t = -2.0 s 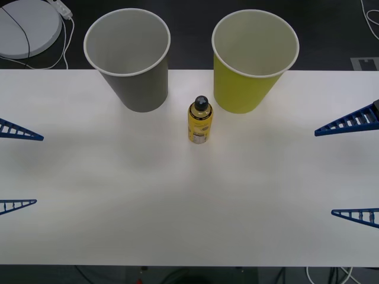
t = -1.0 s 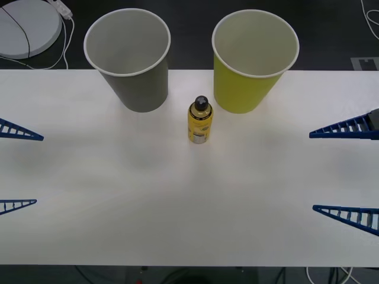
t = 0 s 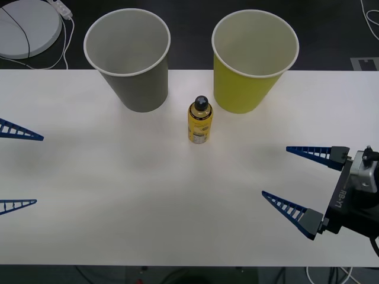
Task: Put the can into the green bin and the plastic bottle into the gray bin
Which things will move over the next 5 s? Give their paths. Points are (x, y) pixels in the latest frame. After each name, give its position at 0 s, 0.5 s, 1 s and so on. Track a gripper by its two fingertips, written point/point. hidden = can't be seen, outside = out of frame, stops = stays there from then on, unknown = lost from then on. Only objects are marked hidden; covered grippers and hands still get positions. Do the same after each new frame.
robot's right gripper: (265, 193)/(287, 151) (246, 181)/(277, 151) (232, 170)/(263, 144) (221, 158)/(253, 133) (208, 150)/(239, 127) (197, 143)/(227, 121) (189, 136)/(219, 115) (181, 129)/(211, 106) (179, 124)/(209, 103) (183, 121)/(204, 105) (190, 115)/(196, 110)

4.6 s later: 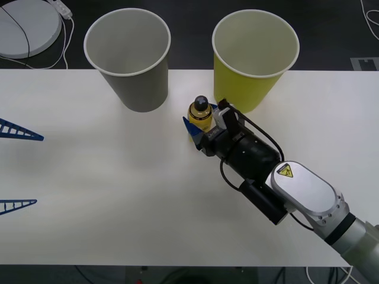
yellow plastic bottle with black cap: (200, 121) (202, 123) (204, 125) (208, 125) (216, 126) (232, 126) (248, 129) (256, 132) (253, 128) (252, 115) (242, 100)
robot's right gripper: (185, 119)/(201, 107) (190, 114)/(196, 110) (193, 122)/(199, 117) (194, 122)/(200, 117) (206, 117)/(211, 111) (218, 119)/(223, 112) (238, 123)/(243, 116) (239, 129)/(245, 122) (233, 124)/(238, 116) (238, 113)/(244, 104) (232, 99)/(237, 91)

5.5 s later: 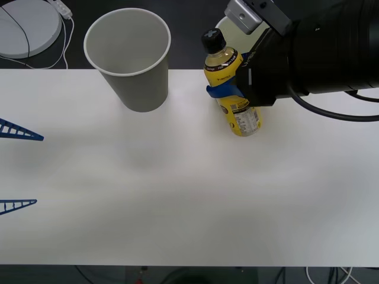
yellow plastic bottle with black cap: (231, 85) (207, 63) (187, 43) (171, 30) (161, 23) (154, 21) (140, 23) (122, 16) (113, 12) (113, 19) (130, 61)
robot's right gripper: (212, 83)/(218, 74) (186, 61)/(192, 54) (168, 38)/(174, 31) (151, 24)/(158, 17) (144, 18)/(151, 12) (140, 19)/(147, 14) (124, 18)/(132, 13) (105, 11)/(113, 6) (98, 7)/(107, 1) (94, 3)/outside (77, 10)/outside

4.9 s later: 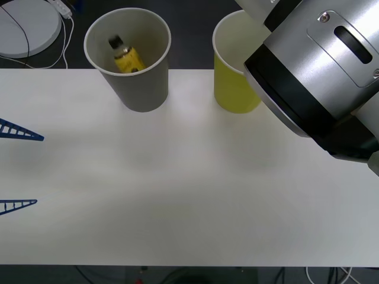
robot's right gripper: (79, 9)/outside (75, 11)/outside (81, 12)/outside (86, 16)/outside (92, 23)/outside (104, 39)/(134, 2) (126, 58)/(154, 22) (146, 68)/(172, 34) (176, 97)/(194, 58) (203, 115)/(213, 70) (225, 128)/(229, 78)

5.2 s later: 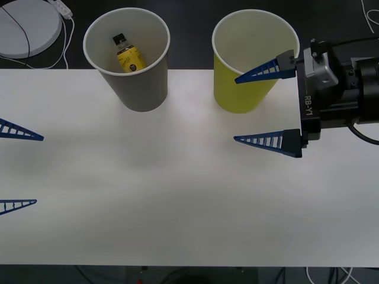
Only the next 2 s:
robot's right gripper: (237, 137)/(238, 84) (267, 157)/(261, 100) (283, 182)/(274, 123) (293, 198)/(283, 138) (301, 208)/(291, 146)

